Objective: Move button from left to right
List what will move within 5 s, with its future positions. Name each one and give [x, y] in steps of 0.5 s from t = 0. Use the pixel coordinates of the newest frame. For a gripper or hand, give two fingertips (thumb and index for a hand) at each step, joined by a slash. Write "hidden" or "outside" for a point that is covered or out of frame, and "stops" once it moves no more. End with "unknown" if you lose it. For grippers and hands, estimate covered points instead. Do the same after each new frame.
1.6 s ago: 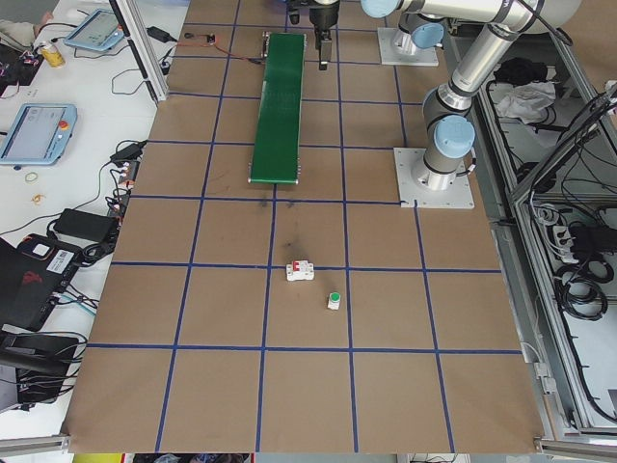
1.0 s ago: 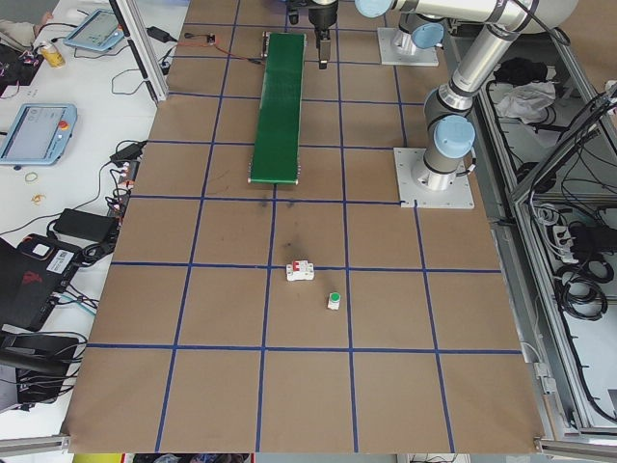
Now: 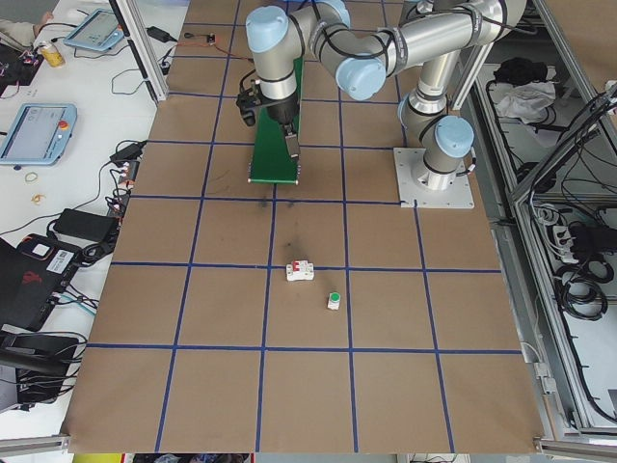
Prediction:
green-capped white push button: [334, 301] [334, 301] [334, 301] [334, 301] [334, 301] [334, 301] [329, 291] [318, 266] [307, 241] [293, 209] [277, 175]
human hand: [50, 19]/[53, 15] [55, 20]/[60, 13] [60, 20]/[68, 12] [60, 20]/[68, 12] [59, 20]/[68, 11] [58, 20]/[68, 10] [58, 20]/[67, 9] [58, 19]/[65, 11] stops
robot's left gripper: [297, 169]/[290, 146] [313, 254]/[312, 224] [329, 308]/[330, 277] [330, 317]/[332, 286] [331, 317]/[334, 287] [333, 312]/[335, 292] [335, 304]/[335, 299] [336, 297]/[336, 297] [310, 248]/[310, 248] [275, 171]/[275, 171] [271, 129]/[271, 129]

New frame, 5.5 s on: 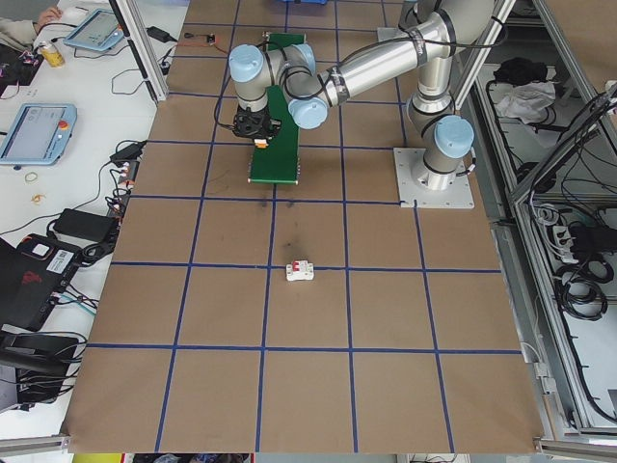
green-capped white push button: [261, 141] [266, 146] [270, 151] [271, 155] [272, 153] [273, 150] hidden hidden hidden [278, 90] [279, 79]
robot's left gripper: [262, 143]/[262, 143] [267, 152]/[267, 152] [272, 155]/[272, 155] [274, 158]/[270, 158] [283, 158]/[258, 157] [284, 152]/[258, 151] [283, 151]/[257, 145] [286, 126]/[271, 109] [304, 89]/[297, 71] [313, 68]/[307, 50] [312, 67]/[307, 49]
robot's right gripper: outside [294, 4]/outside [293, 5]/outside [290, 8]/outside [289, 8]/outside [288, 9]/outside [285, 22]/[286, 11] [285, 31]/[285, 23] [284, 31]/[286, 24] [282, 32]/[287, 25] [280, 42]/[285, 34]

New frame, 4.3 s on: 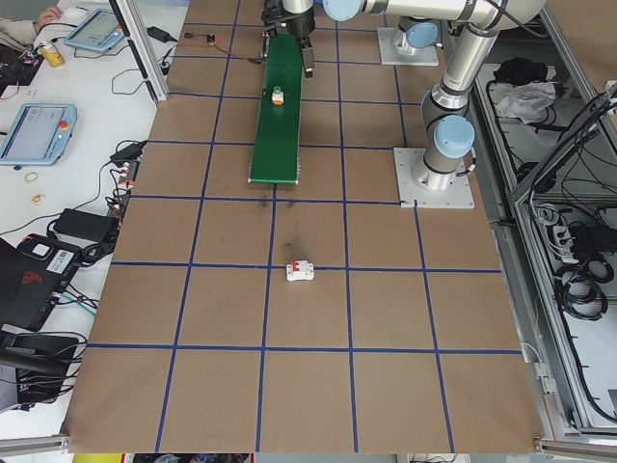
green-capped white push button: [278, 95] [279, 84] [280, 73] [281, 57] [282, 35] [282, 14] hidden hidden hidden hidden hidden
robot's right gripper: [283, 31]/[287, 24] [281, 36]/[286, 29] [277, 49]/[281, 41] [279, 57]/[280, 54] [279, 48]/[279, 48] outside outside outside outside outside outside

